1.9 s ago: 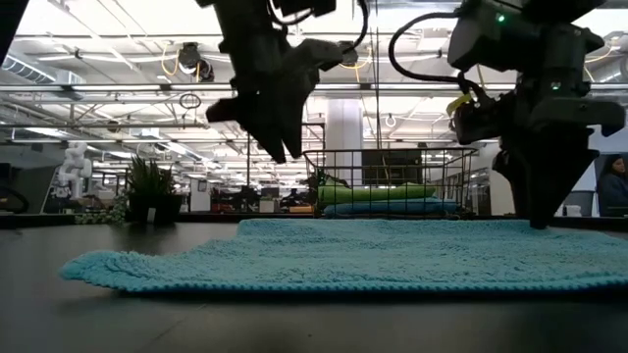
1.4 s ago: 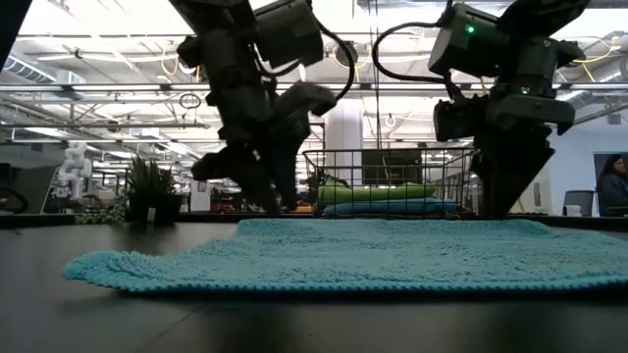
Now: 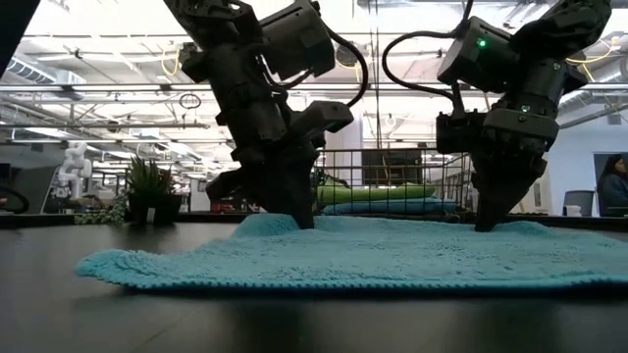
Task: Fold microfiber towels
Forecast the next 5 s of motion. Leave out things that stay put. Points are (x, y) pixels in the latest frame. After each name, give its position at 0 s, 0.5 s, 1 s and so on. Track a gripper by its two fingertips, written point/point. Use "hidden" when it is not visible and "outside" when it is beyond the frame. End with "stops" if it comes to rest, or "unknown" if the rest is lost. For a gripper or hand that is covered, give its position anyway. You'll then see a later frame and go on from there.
turquoise microfiber towel: (390, 250) (403, 242) (416, 231) (408, 219) (393, 204) (398, 211) (407, 225) stops
left gripper: (304, 228)/(310, 227) (320, 219)/(325, 218) (336, 202)/(340, 199) (319, 184)/(324, 181) (302, 164)/(307, 161) (277, 174)/(285, 170) (251, 191)/(263, 186) (249, 193)/(260, 189) (247, 195)/(256, 192) stops
right gripper: (478, 231)/(487, 231) (473, 201)/(482, 202) (476, 187)/(483, 188) (481, 179)/(488, 180) (488, 158)/(496, 159) (522, 171)/(532, 172) (563, 192)/(576, 193) (537, 188)/(548, 189) (510, 183)/(520, 185) (495, 183)/(504, 185) (496, 189)/(505, 191)

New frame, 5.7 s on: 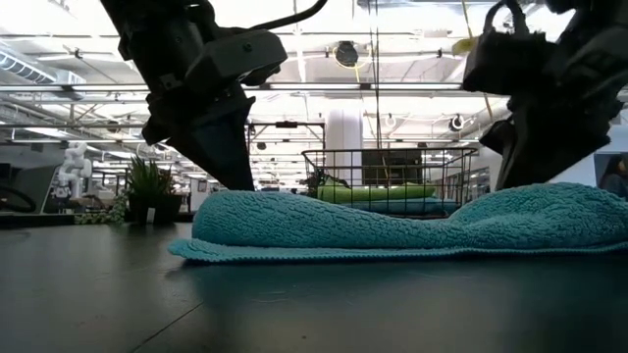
turquoise microfiber towel: (410, 227) (410, 227) (410, 227) (420, 222) (424, 243) (422, 245) (424, 246) (424, 246) (424, 246) (430, 249) (424, 250)
left gripper: (244, 199)/(252, 196) (247, 198)/(255, 195) (248, 198)/(256, 195) (248, 198)/(256, 195) (251, 200)/(258, 197) (250, 226)/(275, 223) (247, 234)/(276, 231) (247, 234)/(276, 231) (247, 234)/(276, 231) (247, 234)/(275, 231) (257, 226)/(279, 223)
right gripper: (496, 197)/(506, 200) (513, 208)/(529, 210) (506, 194)/(518, 197) (535, 191)/(549, 196) (626, 220)/(626, 224) (512, 182)/(542, 188) (587, 222)/(605, 225) (622, 210)/(626, 214) (530, 235)/(543, 237) (626, 240)/(626, 243) (588, 227)/(592, 230)

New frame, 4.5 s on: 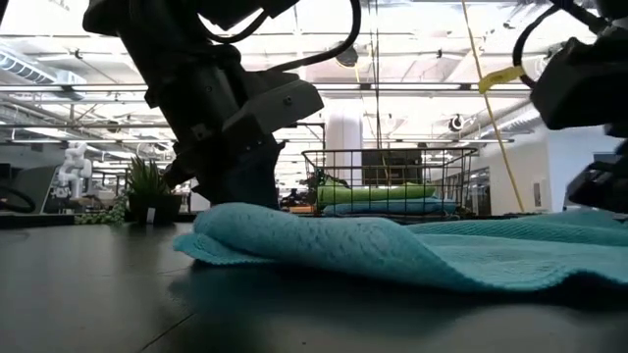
turquoise microfiber towel: (430, 249) (424, 250) (418, 252) (412, 253) (412, 253) (397, 256) (368, 261) stops
left gripper: (247, 234)/(275, 231) (257, 226)/(279, 223) (268, 217)/(284, 214) (278, 209)/(289, 205) (261, 223)/(274, 218) (204, 240)/(217, 236) (127, 252)/(137, 249) (206, 226)/(216, 223) (213, 228)/(222, 225) (194, 239)/(205, 238) (192, 240)/(204, 240)
right gripper: (626, 240)/(626, 243) (588, 227)/(592, 230) (549, 213)/(555, 218) (509, 200)/(519, 205) (500, 217)/(511, 221) (495, 227)/(505, 230) (503, 222)/(514, 226) (543, 201)/(555, 206) (541, 210)/(560, 204) (551, 225)/(577, 226) (547, 221)/(567, 224)

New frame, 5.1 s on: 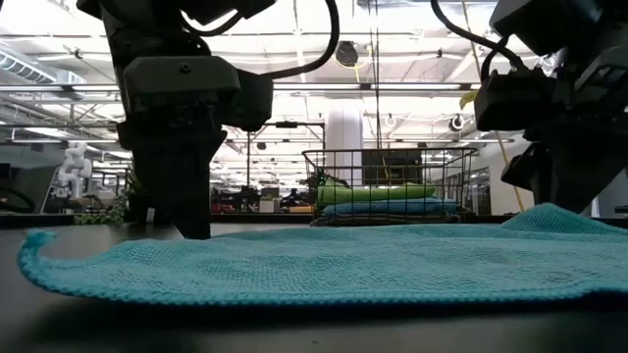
turquoise microfiber towel: (368, 260) (373, 254) (371, 196) (353, 156) (363, 161) (378, 152) (394, 116) (363, 136) (352, 156) (347, 157) (363, 179)
left gripper: (192, 240)/(205, 240) (194, 240)/(206, 239) (234, 132)/(240, 129) (243, 95)/(249, 92) (208, 114)/(215, 111) (229, 83)/(235, 79) (259, 68)/(265, 64) (256, 42)/(262, 36) (247, 61)/(253, 56) (255, 83)/(260, 78) (234, 134)/(241, 129)
right gripper: (546, 220)/(563, 222) (536, 196)/(551, 198) (489, 134)/(496, 138) (455, 84)/(461, 89) (496, 83)/(501, 88) (470, 17)/(477, 24) (498, 0)/(506, 3) (457, 25)/(463, 32) (456, 64)/(462, 70) (442, 89)/(446, 94) (487, 126)/(492, 132)

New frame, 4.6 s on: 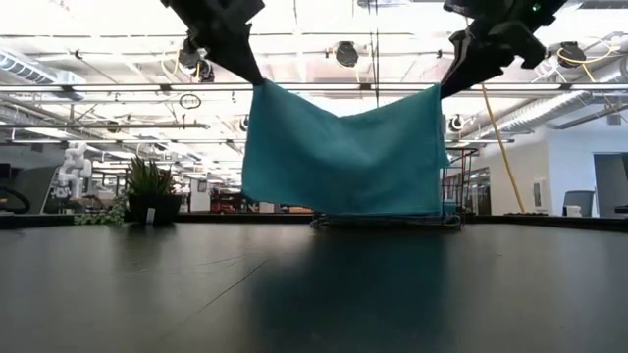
turquoise microfiber towel: (345, 156) (368, 185) (392, 209) (413, 233) (417, 237) (417, 237) (417, 237) (416, 238) (416, 238) (419, 238) (421, 237)
left gripper: (257, 86)/(263, 82) (228, 146)/(235, 141) (225, 201)/(234, 195) (195, 208)/(207, 199) (233, 220)/(242, 215) (257, 220)/(266, 216) (271, 214)/(281, 207) (269, 215)/(280, 208) stops
right gripper: (438, 93)/(442, 98) (499, 134)/(504, 140) (563, 148)/(571, 154) (617, 182)/(619, 187) (608, 190)/(618, 194) (608, 215)/(625, 218) (590, 229)/(610, 231) (583, 233)/(605, 235) (579, 235)/(602, 237) (591, 236)/(608, 237) (596, 235)/(611, 236)

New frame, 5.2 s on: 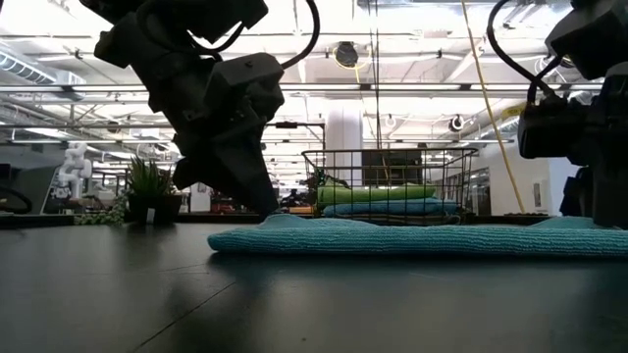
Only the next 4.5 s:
left gripper: (265, 217)/(276, 210) (267, 216)/(277, 209) (269, 215)/(279, 208) (269, 215)/(279, 208) (269, 215)/(279, 208) (269, 215)/(279, 208) (270, 215)/(280, 208) (271, 215)/(282, 209) (270, 218)/(280, 212) (274, 217)/(289, 206)
right gripper: (597, 234)/(611, 235) (579, 224)/(607, 222) (565, 217)/(604, 213) (569, 226)/(605, 225) (569, 229)/(600, 229) (574, 231)/(599, 232) (580, 235)/(599, 236) stops

